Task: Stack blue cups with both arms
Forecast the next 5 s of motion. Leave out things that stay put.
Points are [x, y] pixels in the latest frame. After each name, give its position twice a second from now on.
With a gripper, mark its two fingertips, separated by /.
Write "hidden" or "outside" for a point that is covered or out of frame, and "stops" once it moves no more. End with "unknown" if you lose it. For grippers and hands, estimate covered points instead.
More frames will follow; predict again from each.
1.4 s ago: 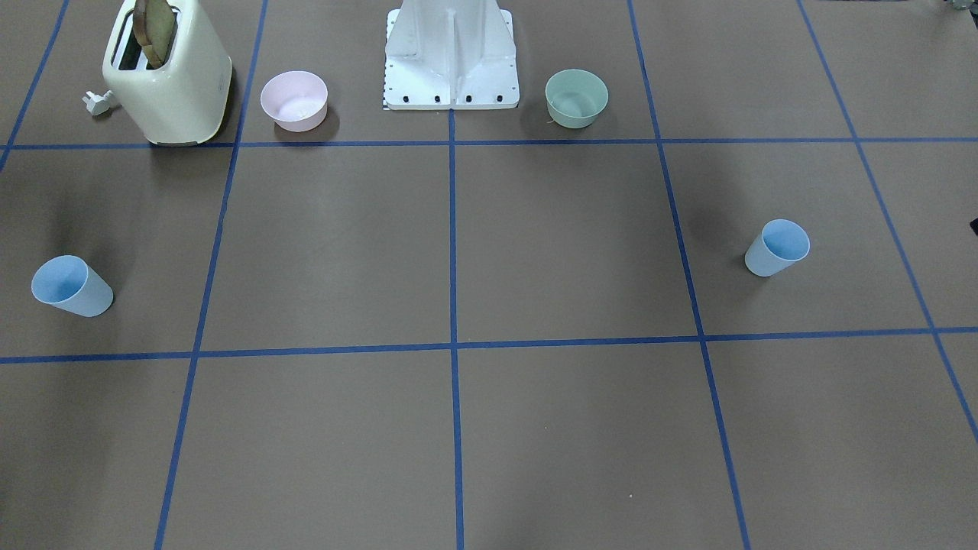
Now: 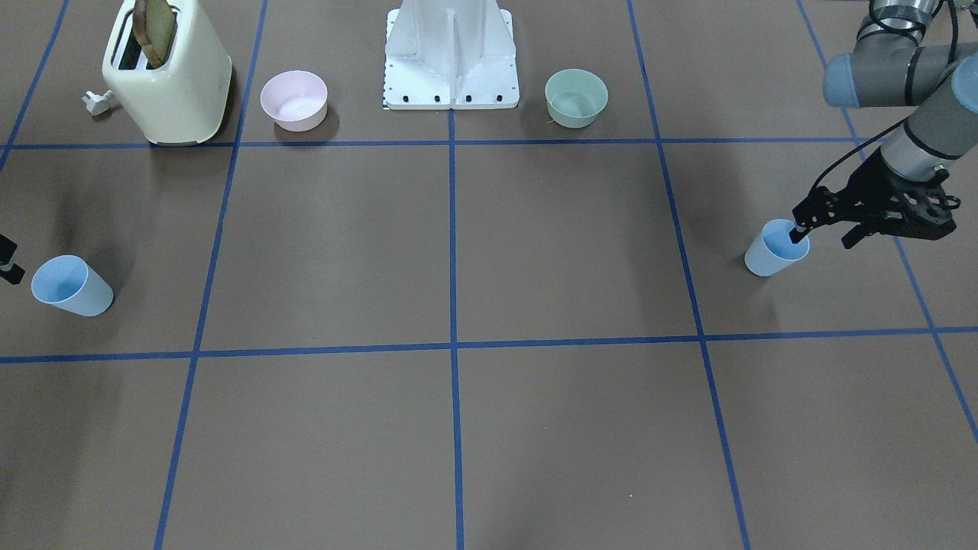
light blue cup: [776, 247] [776, 247] [757, 237] [735, 225] [714, 213] [690, 202] [681, 198] [680, 197] [670, 201] [646, 210] [589, 222]
robot's left gripper: [827, 240]/[780, 234] [822, 240]/[775, 235] [803, 245]/[776, 242] [771, 242]/[770, 242] [731, 216]/[729, 216] [705, 201]/[704, 201] [706, 200]/[704, 200] [705, 200]/[704, 200] [705, 201]/[704, 201] [689, 208]/[687, 208] [577, 236]/[575, 236]
robot's right gripper: [14, 281]/outside [15, 281]/outside [15, 281]/outside [14, 284]/outside [18, 293]/outside [37, 288]/outside [58, 286]/outside [69, 283]/[8, 288] [55, 287]/[35, 289] [42, 292]/[40, 292] [34, 313]/[32, 313]

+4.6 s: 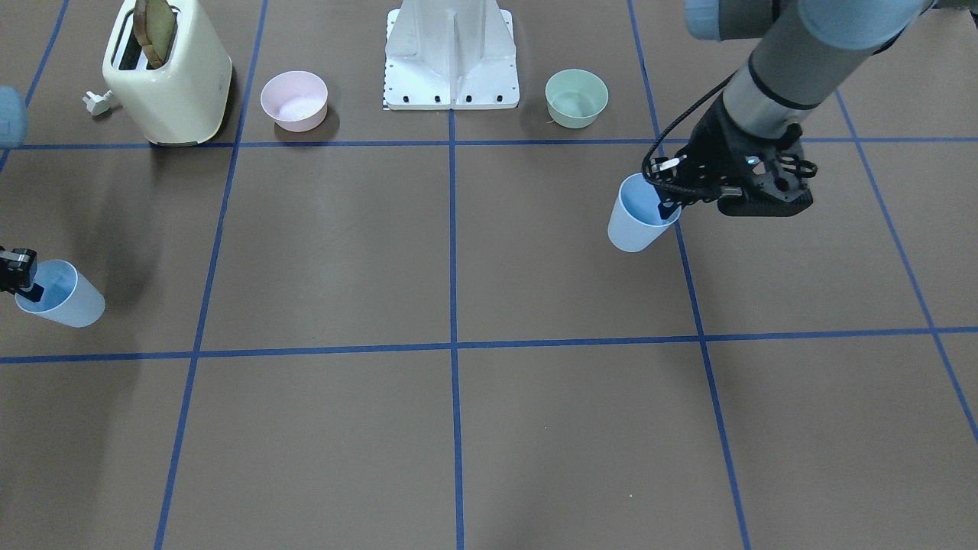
light blue cup: [640, 212] [571, 226] [501, 240] [445, 250] stops
light blue cup: [61, 293] [66, 304] [71, 314] [89, 319] [162, 302] [234, 284] [306, 265] [370, 232] [402, 216] [421, 207] [439, 199]
robot's left gripper: [666, 214]/[664, 214] [548, 246]/[547, 246] [478, 252]/[477, 252] [468, 248]/[466, 248] [474, 244]/[450, 245] [549, 248]/[492, 245] [749, 256]/[691, 243] [868, 256]/[809, 241] [900, 252]/[841, 237] [905, 251]/[845, 236] [905, 245]/[845, 230]
robot's right gripper: [34, 297]/[32, 298] [39, 317]/[36, 317] [47, 325]/[44, 325] [47, 327]/[44, 327] [50, 328]/[47, 328] [116, 319]/[113, 319] [283, 264]/[280, 264] [358, 223]/[355, 223] [387, 206]/[385, 206] [412, 192]/[410, 192] [425, 190]/[422, 190]

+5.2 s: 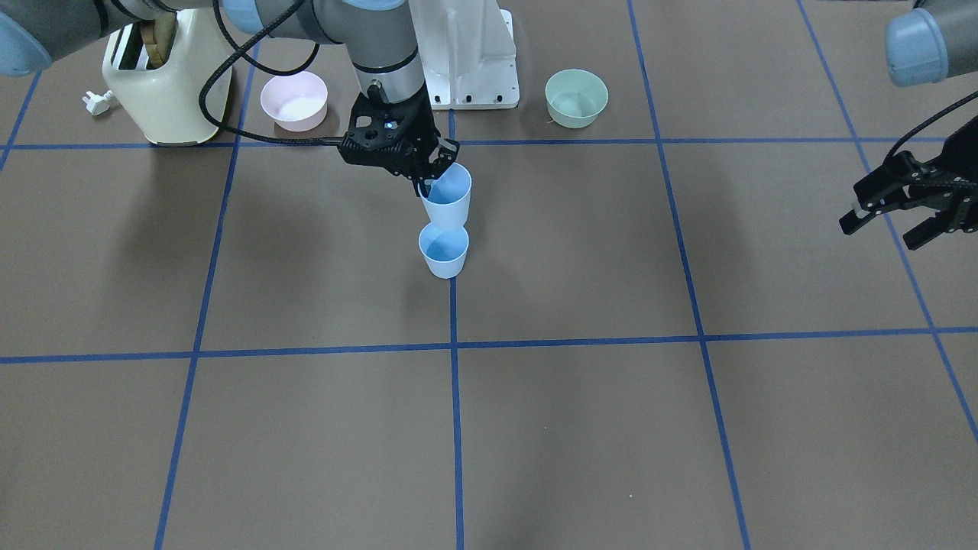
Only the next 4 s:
light blue cup: [446, 196] [441, 215] [438, 227] [441, 226] [443, 224] [444, 229] [443, 239] stops
robot's left gripper: [905, 244]/[845, 229] [905, 238]/[846, 223] [904, 238]/[845, 223] [903, 239]/[844, 224] [903, 239]/[844, 225] [902, 240]/[843, 225] [907, 238]/[848, 223] [953, 231]/[894, 213] outside/[971, 203]
robot's right gripper: [423, 193]/[421, 192] [404, 220]/[402, 220] [413, 225]/[411, 224] [417, 221]/[415, 221] [420, 219]/[417, 218] [428, 220]/[409, 219] [396, 247]/[334, 244] [128, 330]/[46, 335] outside

